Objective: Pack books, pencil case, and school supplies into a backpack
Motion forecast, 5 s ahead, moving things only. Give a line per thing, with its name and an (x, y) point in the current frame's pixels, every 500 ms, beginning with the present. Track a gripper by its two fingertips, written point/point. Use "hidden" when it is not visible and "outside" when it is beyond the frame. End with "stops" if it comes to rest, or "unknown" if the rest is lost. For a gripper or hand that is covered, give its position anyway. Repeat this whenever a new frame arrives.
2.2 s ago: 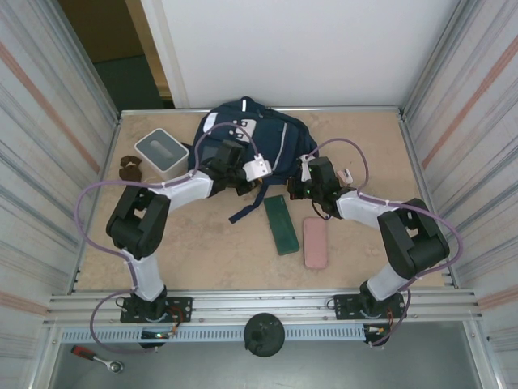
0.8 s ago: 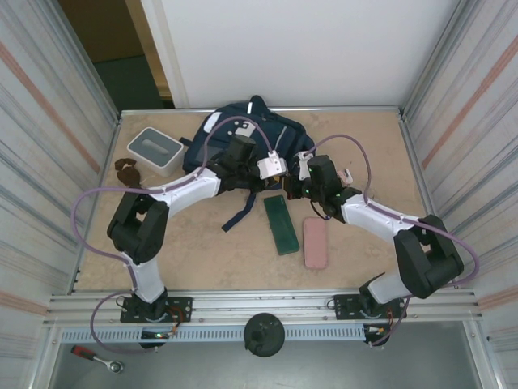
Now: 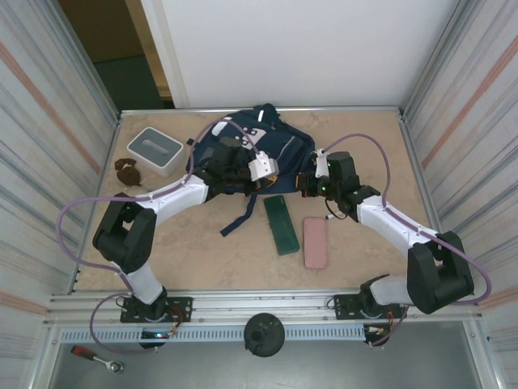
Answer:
navy blue backpack: (253, 152) (248, 151) (248, 153) (248, 154) (247, 154) (247, 155) (247, 155) (247, 156) (247, 154) (261, 150) (266, 151)
robot's left gripper: (281, 184)/(281, 184) (270, 182)/(270, 182) (267, 183)/(267, 184) (284, 179)/(284, 193) (293, 194)/(293, 195) (292, 196)/(292, 196) (292, 196)/(292, 197) (290, 197)/(290, 197) (280, 190)/(280, 190) (284, 177)/(284, 177) (272, 175)/(273, 189)
robot's right gripper: (299, 178)/(300, 178) (301, 180)/(301, 180) (303, 178)/(303, 177) (299, 180)/(299, 180) (298, 181)/(298, 181) (291, 185)/(292, 185) (289, 186)/(291, 186) (291, 188)/(291, 188) (302, 182)/(302, 182) (307, 173)/(307, 173) (286, 186)/(286, 186)

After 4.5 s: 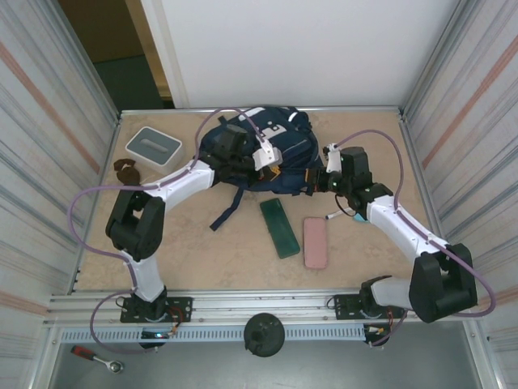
robot's left gripper: (284, 177)/(284, 177) (273, 176)/(273, 189) (285, 188)/(284, 195) (271, 186)/(271, 186) (261, 182)/(261, 182) (272, 173)/(272, 188) (284, 181)/(284, 186) (274, 182)/(274, 183) (260, 176)/(260, 177) (258, 175)/(258, 176) (262, 181)/(262, 181)
robot's right gripper: (307, 173)/(307, 173) (286, 187)/(286, 186) (284, 187)/(285, 187) (301, 180)/(301, 180) (302, 177)/(303, 177) (290, 177)/(290, 177) (287, 177)/(287, 177) (303, 172)/(303, 172) (312, 170)/(312, 170) (312, 170)/(322, 174) (308, 155)/(318, 166)

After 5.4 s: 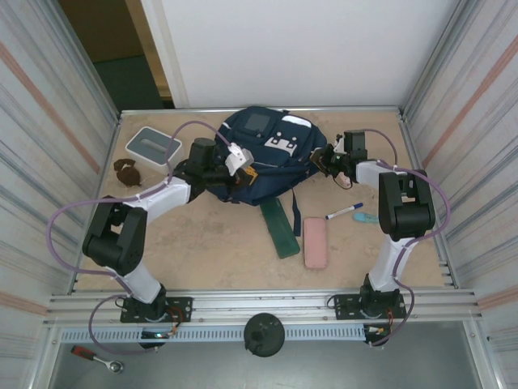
navy blue backpack: (267, 154) (275, 144) (269, 147) stops
robot's left gripper: (262, 180)/(262, 181) (244, 160)/(248, 165) (217, 155)/(230, 159) (263, 175)/(275, 182) (278, 177)/(290, 186) (282, 176)/(292, 184) (288, 177)/(291, 180) (289, 177)/(290, 178) (288, 175)/(291, 178) (288, 175)/(289, 176) (285, 170)/(285, 171)
robot's right gripper: (311, 156)/(312, 157) (304, 165)/(305, 166) (283, 179)/(293, 181) (293, 178)/(297, 180) (290, 184)/(293, 185) stops

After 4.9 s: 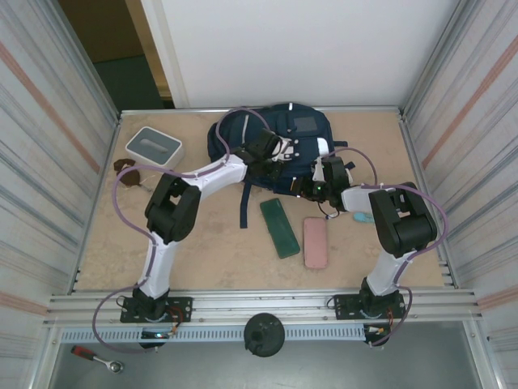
robot's left gripper: (286, 172)/(287, 173) (284, 173)/(284, 173) (272, 169)/(272, 169) (271, 169)/(271, 169) (269, 171)/(269, 171) (269, 171)/(269, 171) (267, 184)/(267, 184) (264, 180)/(269, 182) (260, 166)/(268, 170) (264, 169)/(272, 173) (267, 174)/(273, 178)
robot's right gripper: (292, 186)/(296, 187) (292, 186)/(296, 187) (292, 186)/(296, 188) (293, 185)/(300, 188) (286, 171)/(296, 176) (282, 166)/(291, 171) (274, 164)/(281, 168) (274, 168)/(280, 172) (276, 168)/(282, 172) stops

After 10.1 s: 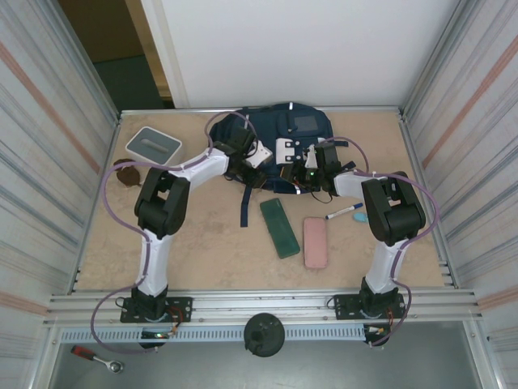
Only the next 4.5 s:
robot's right gripper: (281, 173)/(288, 177) (281, 173)/(288, 177) (281, 174)/(287, 178) (281, 174)/(287, 178) (281, 174)/(287, 178) (281, 174)/(287, 178) (281, 174)/(287, 178) (282, 174)/(288, 178) (291, 169)/(299, 174) (280, 170)/(289, 179)

